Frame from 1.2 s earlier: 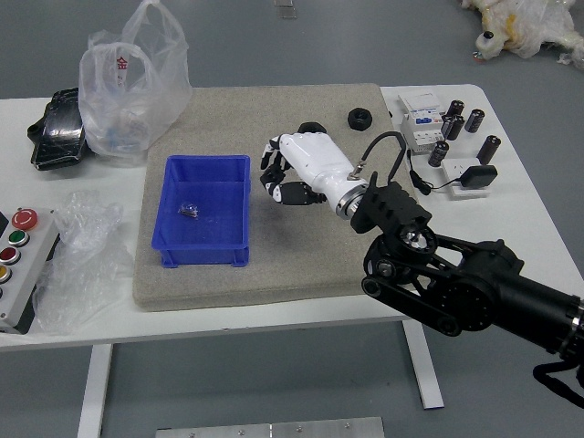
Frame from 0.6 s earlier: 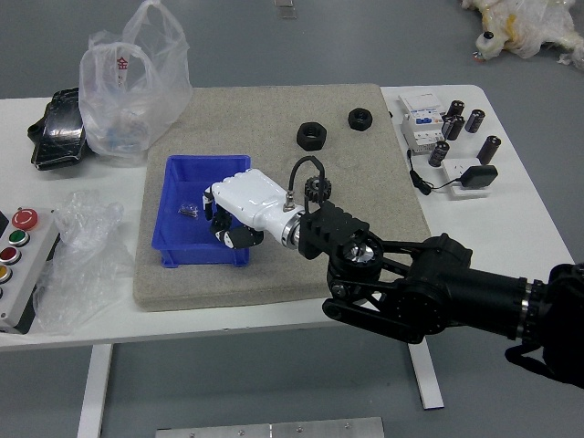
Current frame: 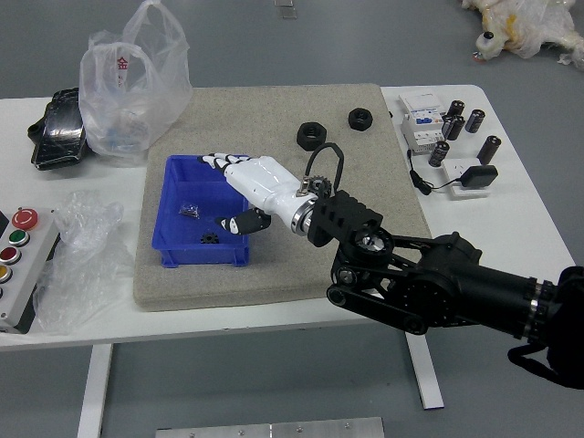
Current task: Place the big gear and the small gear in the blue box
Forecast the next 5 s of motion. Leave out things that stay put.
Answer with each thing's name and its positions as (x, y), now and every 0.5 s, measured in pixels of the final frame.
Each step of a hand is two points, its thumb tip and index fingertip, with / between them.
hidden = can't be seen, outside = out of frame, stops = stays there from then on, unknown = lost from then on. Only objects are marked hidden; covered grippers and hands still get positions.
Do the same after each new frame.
big black gear: (318, 189) (318, 189) (318, 189) (315, 193) (262, 178) (218, 197) (207, 221) (200, 215) (191, 196) stops
white five-fingered robot hand: (217, 221)/(199, 159) (293, 188)/(291, 139) (304, 220)/(313, 172) (316, 210)/(311, 178) (265, 199)/(256, 161) (226, 219)/(209, 178) (217, 235)/(194, 191) (219, 221)/(199, 167) (266, 184)/(256, 139) (374, 130)/(370, 114) (447, 130)/(423, 127)

